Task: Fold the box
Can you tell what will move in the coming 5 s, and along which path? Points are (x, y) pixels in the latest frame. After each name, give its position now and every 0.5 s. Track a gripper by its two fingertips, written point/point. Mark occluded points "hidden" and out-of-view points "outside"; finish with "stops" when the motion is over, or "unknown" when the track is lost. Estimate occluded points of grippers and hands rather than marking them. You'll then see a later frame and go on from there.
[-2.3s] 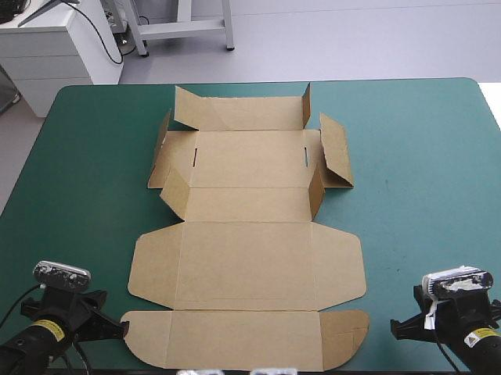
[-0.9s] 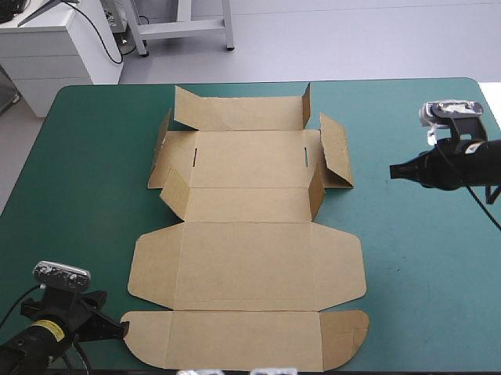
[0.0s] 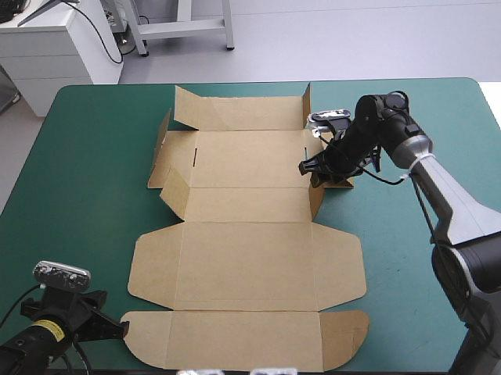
brown cardboard box: (247, 231) (258, 234) (270, 237) (262, 249) (250, 260) (244, 265) stops
left gripper: (85, 294)/(89, 295) (85, 294)/(89, 295) (85, 294)/(89, 295) (85, 294)/(89, 295) (85, 294)/(89, 295) (85, 294)/(89, 295) (85, 294)/(89, 295) (70, 271)/(75, 272) (76, 240)/(81, 241) (84, 234)/(80, 247) (86, 239)/(78, 257)
right gripper: (313, 186)/(330, 184) (316, 187)/(328, 185) (320, 188)/(325, 186) (296, 183)/(299, 180) (267, 184)/(268, 180) (249, 194)/(249, 183) (252, 195)/(253, 173) (285, 167)/(296, 144) (352, 139)/(372, 120) (400, 174)/(424, 163) (410, 193)/(435, 186)

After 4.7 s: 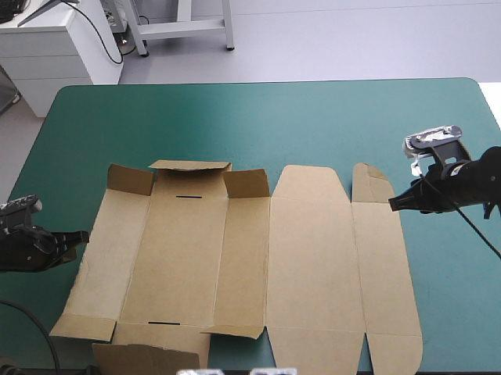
brown cardboard box: (244, 266) (244, 266) (244, 266) (244, 265) (245, 265) (244, 266) (241, 269) (248, 256) (263, 236) (267, 234) (274, 225)
left gripper: (84, 236)/(75, 254) (87, 241)/(79, 258) (90, 245)/(84, 263) (97, 247)/(92, 269) (107, 248)/(102, 268) (109, 251)/(106, 259) (110, 246)/(108, 252) (120, 215)/(118, 218) (165, 160)/(163, 160) (210, 140)/(210, 137) (231, 133)/(231, 130)
right gripper: (411, 195)/(436, 187) (409, 193)/(434, 186) (407, 191)/(432, 184) (405, 190)/(430, 184) (404, 190)/(429, 184) (404, 190)/(429, 184) (404, 190)/(429, 184) (404, 191)/(429, 184) (402, 191)/(427, 184) (402, 189)/(427, 183) (402, 186)/(427, 182)

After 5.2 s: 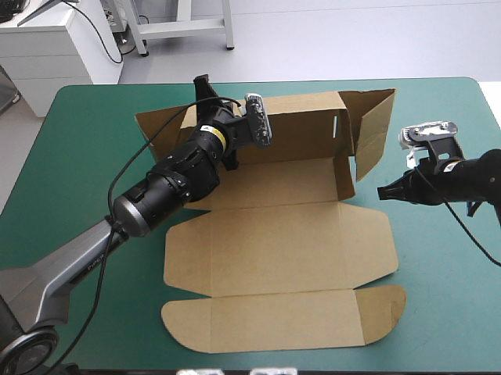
brown cardboard box: (277, 220) (281, 224) (285, 227) (287, 229) (287, 229) (285, 228) (284, 228) (283, 228) (284, 228) (285, 226) (284, 223)
left gripper: (240, 130)/(240, 127) (244, 135)/(244, 131) (247, 139)/(247, 136) (249, 141)/(249, 138) (249, 141)/(249, 138) (245, 139)/(245, 136) (246, 139)/(246, 136) (248, 139)/(248, 136) (247, 139)/(247, 135) (246, 138)/(246, 135) (241, 137)/(241, 134)
right gripper: (402, 185)/(427, 181) (403, 168)/(429, 166) (405, 151)/(431, 150) (397, 135)/(423, 135) (383, 119)/(407, 119) (379, 134)/(401, 133) (371, 153)/(392, 149) (362, 172)/(383, 164) (352, 177)/(374, 165) (343, 176)/(364, 163) (336, 167)/(353, 156)

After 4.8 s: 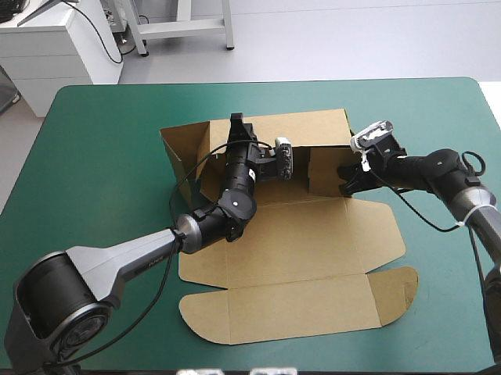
brown cardboard box: (286, 224) (282, 220) (280, 226) (284, 227) (288, 230) (292, 246) (292, 259) (284, 251) (282, 244) (279, 236) (283, 234)
left gripper: (245, 138)/(245, 134) (237, 136)/(237, 133) (242, 138)/(242, 135) (256, 158)/(260, 127) (262, 173)/(272, 137) (131, 116)/(186, 141) (48, 116)/(102, 131) (45, 137)/(98, 146) (46, 140)/(98, 150) (47, 143)/(98, 154) (49, 146)/(97, 156)
right gripper: (339, 173)/(359, 159) (331, 160)/(345, 152) (340, 168)/(350, 163) (343, 167)/(349, 165) (344, 167)/(349, 165) (346, 177)/(351, 174) (350, 187)/(355, 185) (343, 175)/(349, 173) (339, 164)/(349, 162) (334, 154)/(348, 151) (329, 163)/(343, 160)

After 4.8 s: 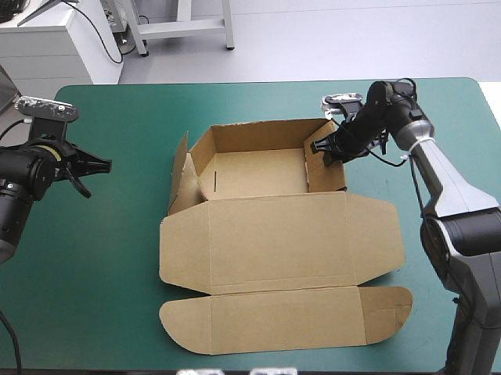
brown cardboard box: (279, 234) (290, 234) (295, 222) (278, 196) (258, 185) (251, 184) (249, 191) (248, 206) (245, 210) (244, 211) (254, 211)
left gripper: (48, 145)/(98, 155) (51, 148)/(96, 157) (76, 147)/(101, 155) (120, 136)/(122, 143) (142, 130)/(142, 134) (151, 135)/(151, 139) (157, 147)/(156, 151) (164, 164)/(158, 170) (164, 155)/(154, 170) (162, 143)/(149, 165) (167, 147)/(155, 155)
right gripper: (326, 164)/(344, 161) (333, 161)/(343, 159) (341, 146)/(346, 145) (339, 119)/(344, 118) (321, 106)/(327, 105) (309, 103)/(314, 102) (299, 108)/(305, 106) (285, 117)/(291, 115) (285, 120)/(290, 118) (288, 123)/(293, 121) (305, 131)/(311, 130)

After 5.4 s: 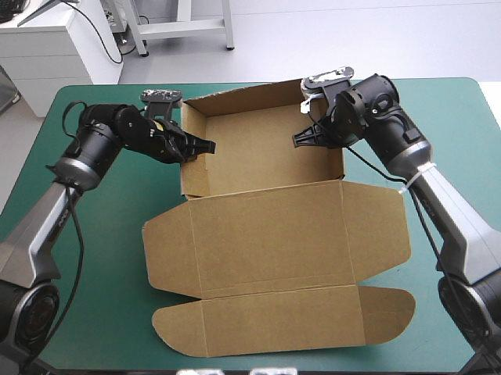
brown cardboard box: (274, 220) (264, 254) (260, 256) (261, 256) (261, 256) (262, 256) (267, 253) (307, 240) (419, 220) (436, 225) (438, 225)
left gripper: (195, 149)/(184, 153) (204, 183)/(194, 183) (207, 182)/(195, 181) (207, 153)/(190, 148) (171, 134)/(153, 132) (125, 228)/(115, 224) (108, 288)/(102, 285) (104, 297)/(99, 295) stops
right gripper: (329, 144)/(334, 142) (321, 185)/(329, 184) (313, 189)/(329, 185) (312, 165)/(332, 161) (319, 161)/(342, 158) (316, 185)/(339, 183) (324, 187)/(334, 185) (367, 175)/(372, 174) (498, 170)/(499, 172) (499, 173)/(499, 179) outside

